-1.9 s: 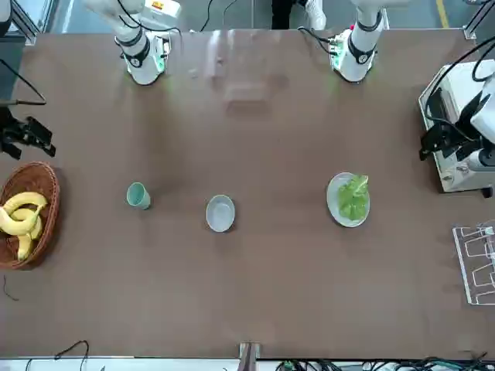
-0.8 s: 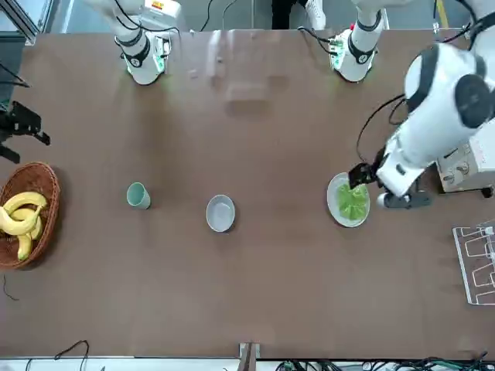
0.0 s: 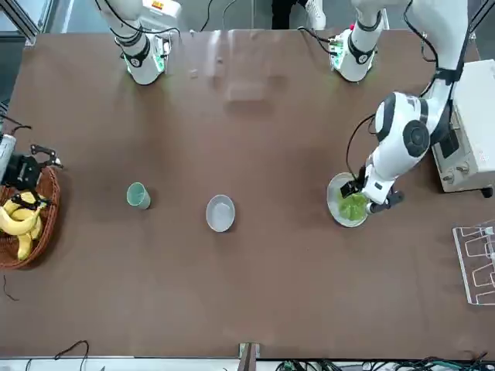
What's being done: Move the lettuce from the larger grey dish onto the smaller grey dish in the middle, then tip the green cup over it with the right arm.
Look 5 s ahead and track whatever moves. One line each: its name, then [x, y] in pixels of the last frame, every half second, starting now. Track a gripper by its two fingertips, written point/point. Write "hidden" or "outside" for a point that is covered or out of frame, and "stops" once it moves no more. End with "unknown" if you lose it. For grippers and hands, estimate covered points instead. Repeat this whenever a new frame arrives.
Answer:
green lettuce leaf: [353, 198] [353, 198] [353, 198] [353, 198] [353, 197] [356, 194] [333, 189] [284, 187] [245, 192] [224, 204] [219, 213]
left gripper: [63, 167]/[51, 205] [98, 179]/[90, 210] [112, 183]/[106, 213] [119, 190]/[112, 218] [124, 189]/[118, 217] [128, 189]/[123, 216] [133, 189]/[128, 216] [138, 190]/[133, 218] [142, 191]/[136, 218] [145, 191]/[139, 217] [148, 190]/[144, 216]
right gripper: [343, 196]/[346, 189] [350, 199]/[350, 193] [357, 209]/[353, 203] [357, 209]/[353, 204] [358, 208]/[356, 204] [361, 207]/[359, 203] [338, 201]/[335, 196] [286, 199]/[283, 195] [247, 199]/[244, 196] [227, 206]/[224, 202] [223, 214]/[219, 209]

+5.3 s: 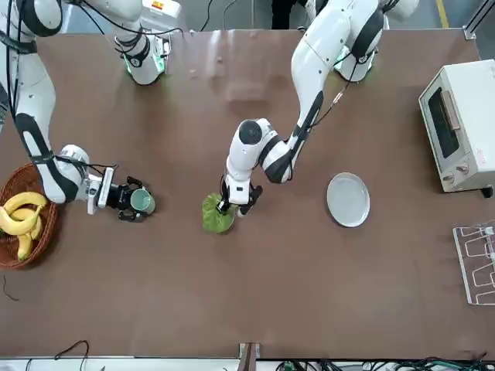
green cup: [143, 202] [147, 206] [153, 213] [161, 220] [167, 223] [176, 217] [187, 203] [193, 196] stops
left gripper: [148, 189]/[147, 216] [152, 194]/[151, 220] [157, 200]/[154, 226] [165, 205]/[158, 234] [173, 210]/[163, 236] [183, 204]/[171, 230] [194, 191]/[182, 216] [199, 185]/[187, 208] [200, 186]/[188, 208] stops
right gripper: [222, 213]/[217, 208] [224, 222]/[219, 215] [224, 233]/[220, 228] [243, 234]/[240, 229] [280, 214]/[277, 208] [343, 202]/[339, 195] [400, 178]/[397, 170] [408, 152]/[407, 145] [411, 151]/[409, 145] [411, 156]/[409, 149] [408, 160]/[407, 153]

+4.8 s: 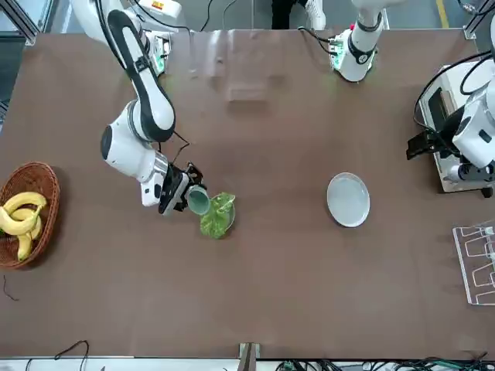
green cup: [196, 199] [191, 199] [196, 199] [201, 198] [202, 197] [204, 196] [206, 196] [207, 194] [208, 191] stops
left gripper: [204, 188]/[190, 208] [200, 188]/[184, 206] [205, 189]/[191, 207] [210, 189]/[196, 207] [212, 188]/[197, 209] [214, 189]/[200, 212] [216, 189]/[201, 214] [217, 188]/[201, 216] stops

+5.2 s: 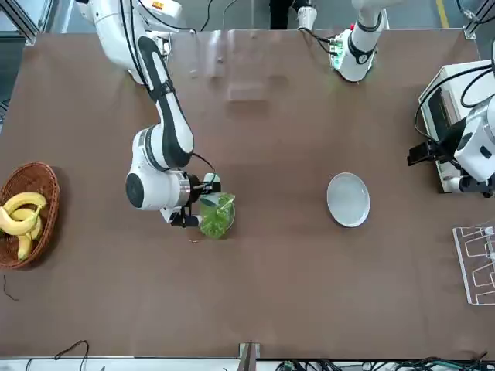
green cup: [210, 190] [205, 196] [185, 208] [152, 214] [149, 206] [147, 198] [143, 190] [138, 192] [134, 193] stops
left gripper: [220, 188]/[203, 220] [215, 191]/[197, 220] [195, 198]/[175, 221] [159, 203]/[143, 225] [154, 195]/[144, 219] [151, 186]/[146, 211] [148, 177]/[148, 204] [143, 179]/[142, 205] [139, 180]/[137, 207] [133, 182]/[130, 208] [124, 184]/[119, 211]
right gripper: [409, 165]/[408, 158] [412, 165]/[410, 158] [417, 162]/[415, 155] [424, 159]/[422, 152] stops

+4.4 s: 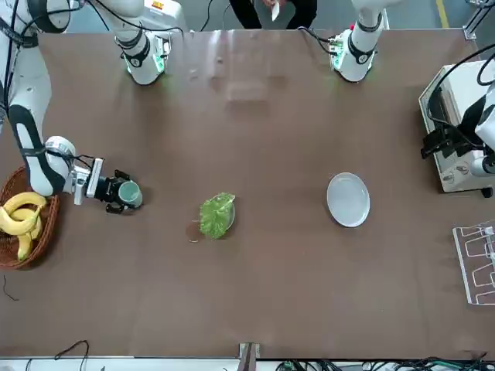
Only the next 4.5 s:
left gripper: [135, 182]/[132, 208] [126, 184]/[121, 210] [116, 186]/[110, 213] [107, 188]/[98, 216] [104, 205]/[90, 235] [95, 212]/[74, 239] [76, 203]/[49, 220] [57, 194]/[24, 202] [48, 182]/[14, 183] [47, 173]/[13, 172]

